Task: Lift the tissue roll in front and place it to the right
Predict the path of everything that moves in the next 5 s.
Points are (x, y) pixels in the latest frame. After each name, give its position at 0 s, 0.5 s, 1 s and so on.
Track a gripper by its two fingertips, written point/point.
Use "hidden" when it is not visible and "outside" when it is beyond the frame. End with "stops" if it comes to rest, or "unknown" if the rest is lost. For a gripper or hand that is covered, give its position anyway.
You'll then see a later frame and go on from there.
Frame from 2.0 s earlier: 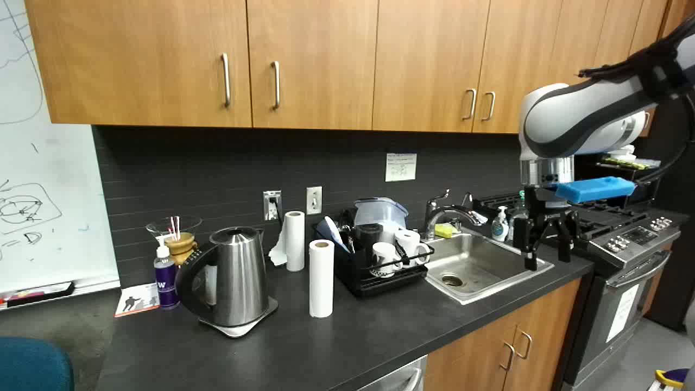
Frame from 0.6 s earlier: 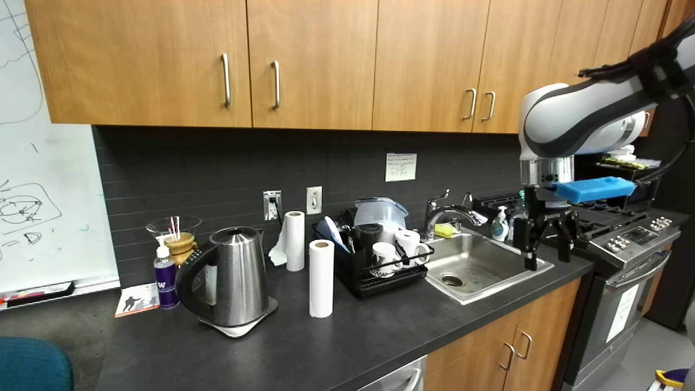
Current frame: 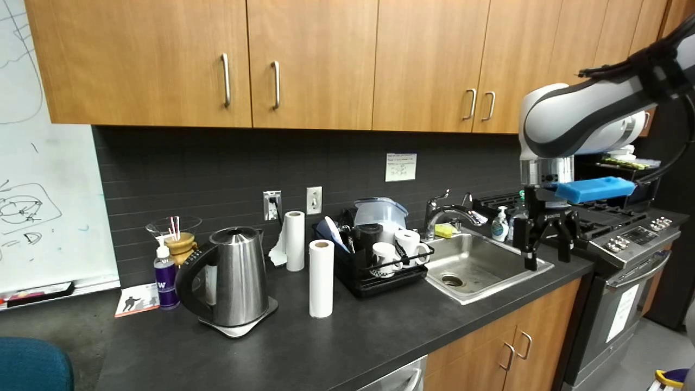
gripper: (562, 263)/(531, 271) (544, 240)/(515, 248) (504, 221)/(480, 230) (440, 205)/(415, 214) (394, 192)/(366, 202) (378, 185)/(351, 195) (368, 191)/(342, 201) (362, 194)/(336, 204) stops

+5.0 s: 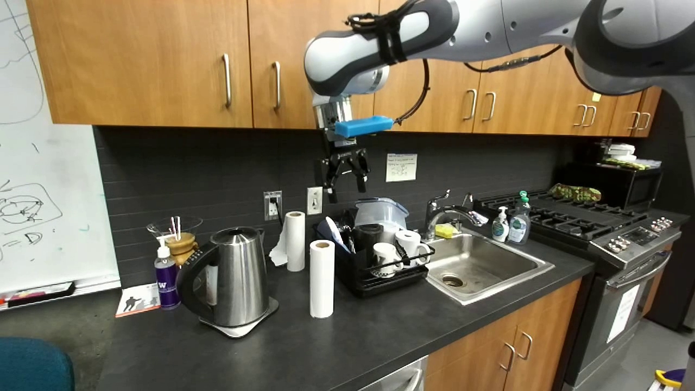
gripper: (362, 194)/(336, 203) (362, 194)/(336, 203) (366, 197)/(340, 205) (355, 204)/(328, 210) (332, 222)/(303, 231) (340, 237)/(313, 248) (339, 230)/(312, 240) (330, 230)/(302, 240) (332, 243)/(305, 254) (339, 237)/(311, 246) (337, 229)/(309, 237)

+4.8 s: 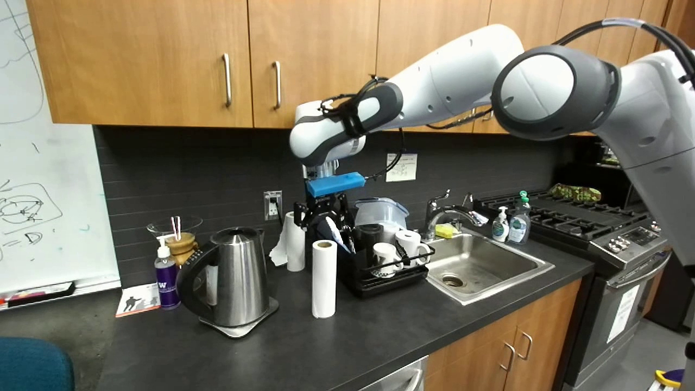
white paper towel roll: (324, 279) (324, 279) (324, 279) (324, 279) (323, 279) (333, 267) (344, 255) (359, 249) (384, 259) (406, 264) (410, 266)
gripper: (338, 229)/(311, 238) (334, 232)/(305, 240) (336, 241)/(307, 250) (338, 249)/(310, 259) (335, 253)/(313, 259) (334, 240)/(313, 246) (347, 217)/(325, 222) (372, 219)/(348, 226) (396, 229)/(372, 236) (418, 234)/(394, 240) (430, 234)/(406, 239)

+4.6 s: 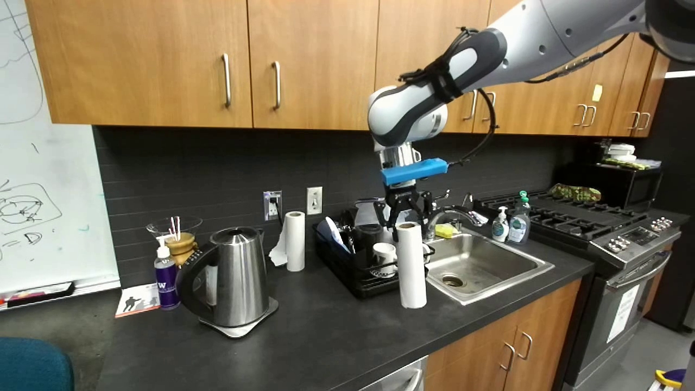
white paper towel roll: (410, 265) (409, 266) (408, 266) (407, 267) (404, 267) (403, 266) (402, 268) (402, 272) (402, 276) stops
gripper: (421, 235)/(398, 241) (431, 233)/(407, 237) (430, 236)/(407, 239) (421, 244)/(399, 247) (418, 244)/(396, 247) (417, 243)/(396, 245) (416, 245)/(395, 247) (416, 245)/(395, 247) (419, 240)/(391, 244) (416, 238)/(388, 241) (405, 213)/(371, 216)

